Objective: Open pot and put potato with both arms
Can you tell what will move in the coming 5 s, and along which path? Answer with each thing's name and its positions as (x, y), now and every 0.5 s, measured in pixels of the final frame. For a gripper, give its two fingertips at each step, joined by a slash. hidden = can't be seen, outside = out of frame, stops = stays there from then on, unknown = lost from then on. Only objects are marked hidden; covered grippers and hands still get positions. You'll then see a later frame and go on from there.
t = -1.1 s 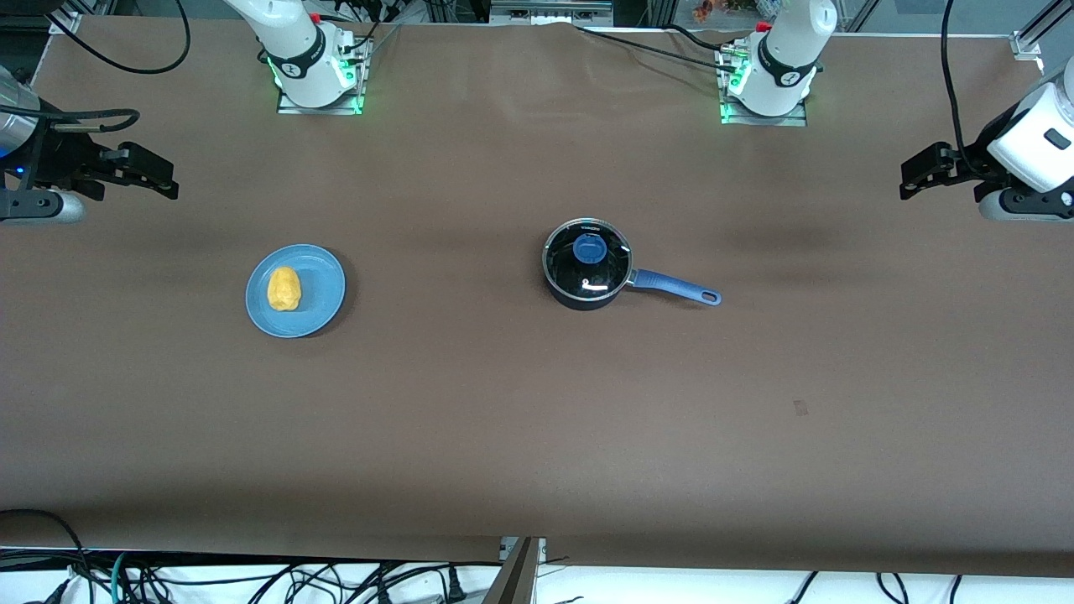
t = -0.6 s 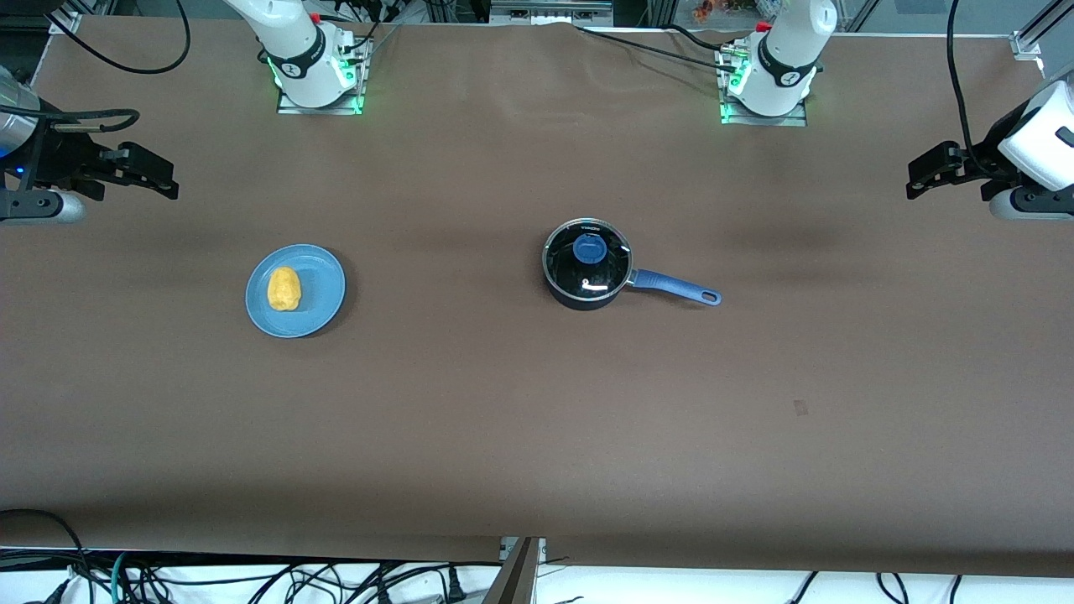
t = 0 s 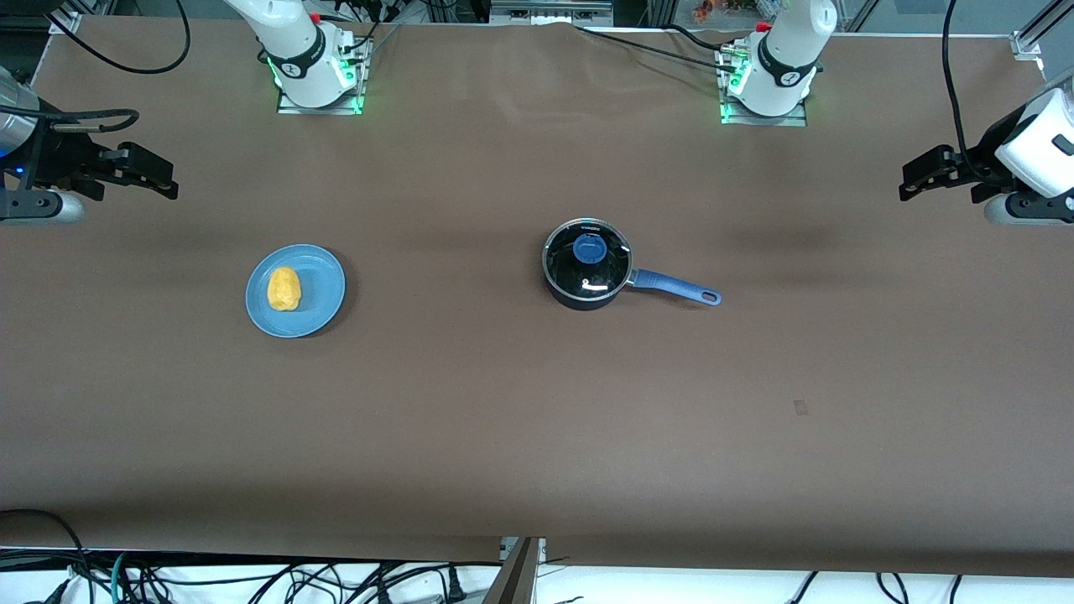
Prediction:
yellow potato: (284, 289) (284, 289) (284, 289) (284, 289) (284, 289) (284, 289) (284, 289) (284, 289) (284, 290) (291, 292) (347, 286)
glass lid with blue knob: (587, 258) (587, 258) (587, 258) (587, 258) (587, 258) (587, 258) (587, 258) (591, 259) (595, 261) (613, 274) (667, 297)
robot's left gripper: (903, 194)/(970, 195) (871, 194)/(939, 193) (784, 207)/(845, 204) (659, 223)/(712, 219) (596, 243)/(645, 238) (573, 253)/(619, 248) (567, 251)/(613, 247) (572, 253)/(604, 251) (574, 254)/(602, 252) (585, 267)/(614, 263) (636, 284)/(667, 282)
robot's right gripper: (105, 194)/(172, 193) (123, 215)/(187, 214) (169, 267)/(226, 267) (217, 308)/(267, 307) (245, 310)/(290, 310) (258, 302)/(302, 301) (262, 299)/(305, 298) (271, 299)/(296, 299) (271, 300)/(296, 300) (268, 309)/(295, 308) (320, 302)/(348, 303)

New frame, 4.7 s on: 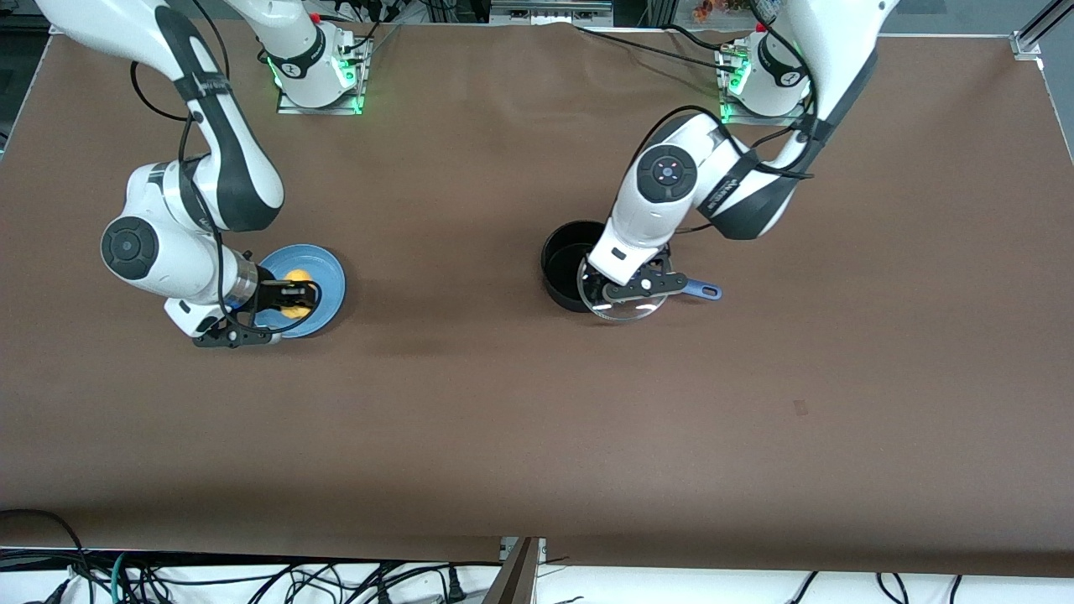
yellow potato: (295, 294) (386, 280) (505, 270) (559, 258) (582, 259) (582, 268) (582, 278) stops
glass lid with blue knob: (623, 282) (700, 309) (812, 322) (810, 328) stops
robot's left gripper: (601, 273)/(631, 269) (682, 295)/(714, 296) (800, 309)/(830, 318) (809, 318)/(834, 329) (798, 317)/(823, 327) (804, 316)/(843, 333) (873, 281)/(926, 300) (887, 235)/(950, 253) (916, 212)/(983, 221) stops
robot's right gripper: (282, 306)/(309, 305) (372, 292)/(400, 296) (488, 277)/(514, 285) (556, 260)/(581, 268) (567, 257)/(592, 265) (536, 275)/(581, 281) (462, 313)/(514, 312) (300, 330)/(357, 317) (136, 281)/(205, 268) (55, 197)/(136, 192) (94, 193)/(164, 187)

